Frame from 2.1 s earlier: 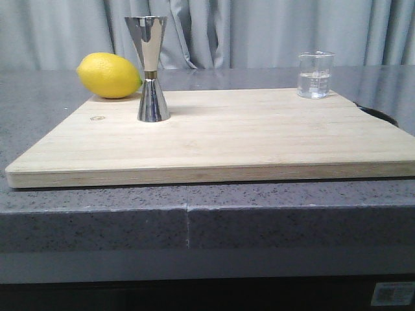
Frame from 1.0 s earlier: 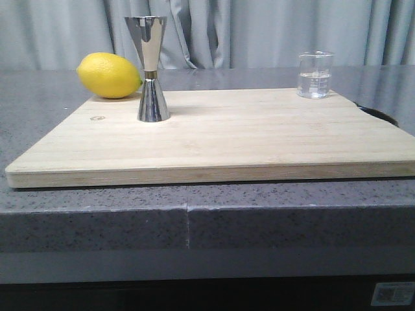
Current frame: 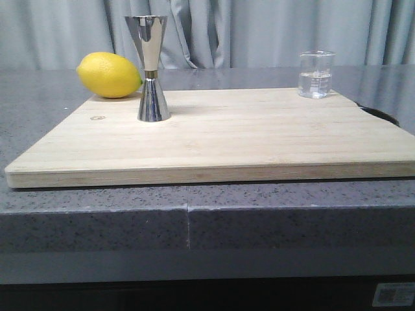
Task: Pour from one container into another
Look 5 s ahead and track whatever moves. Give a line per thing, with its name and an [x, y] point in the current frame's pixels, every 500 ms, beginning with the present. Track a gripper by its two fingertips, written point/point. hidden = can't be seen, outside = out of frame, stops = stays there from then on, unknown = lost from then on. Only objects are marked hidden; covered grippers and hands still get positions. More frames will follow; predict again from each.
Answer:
robot's left gripper: outside outside outside outside outside outside outside outside outside outside [76, 7]/[106, 7]

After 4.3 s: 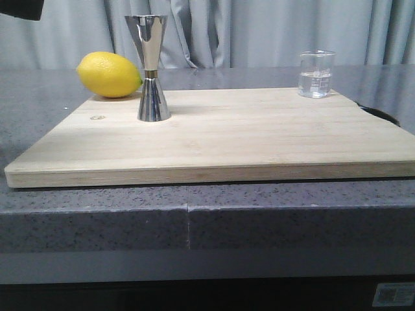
robot's left gripper: outside [56, 6]/[94, 12] [88, 26]/[103, 19] [111, 61]/[118, 60] [143, 66]/[149, 68] [153, 68]/[160, 72] [152, 68]/[160, 72] [152, 68]/[160, 72] [152, 68]/[160, 72] [152, 75]/[157, 79] [167, 87]/[172, 91]

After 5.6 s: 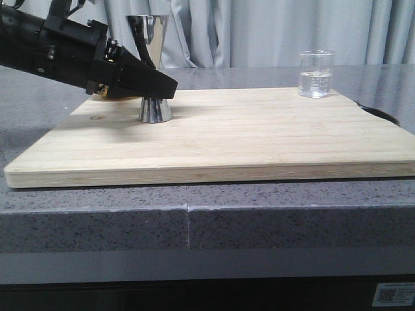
steel double-cone jigger: [151, 69] [152, 67] [154, 65] [154, 56] [156, 51] stops
robot's left gripper: [168, 87]/[171, 89] [170, 85]/[172, 86] [172, 82]/[174, 83] [173, 74]/[175, 76] [174, 70]/[176, 71] stops
robot's right gripper: outside outside [397, 80]/outside [388, 53]/outside [340, 71]/[381, 68] [330, 63]/[369, 60] [320, 78]/[358, 75] [304, 71]/[339, 68] [300, 70]/[331, 67] [299, 82]/[329, 79] [300, 84]/[325, 81]

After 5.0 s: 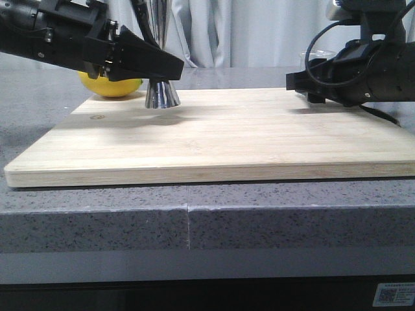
steel double-cone jigger: [156, 51] [156, 51] [156, 51] [172, 52] [185, 53] [193, 53] [202, 54] [211, 55] [213, 56] stops
small clear glass beaker: [317, 75] [315, 75] [313, 54] [316, 11] hidden hidden hidden hidden hidden hidden hidden
robot's left gripper: [176, 68]/[177, 69] [176, 68]/[177, 69] [176, 68]/[177, 69] [189, 70]/[191, 71] [204, 72]/[206, 73] [213, 73]/[215, 74] [223, 74]/[224, 76] [236, 77]/[238, 79] [236, 77]/[238, 79] [236, 78]/[238, 80] [244, 79]/[245, 81]
robot's right gripper: [300, 84]/[325, 81] [298, 84]/[323, 81] [297, 67]/[322, 63] [303, 23]/[330, 16] outside outside outside outside outside outside outside

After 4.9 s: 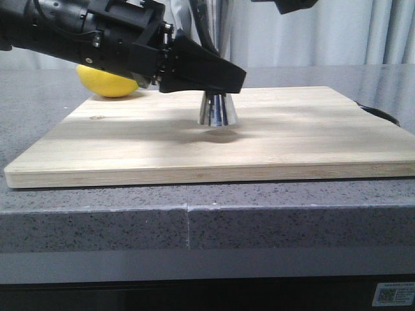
robot's right gripper: outside outside outside outside outside outside [242, 1]/outside outside outside outside outside

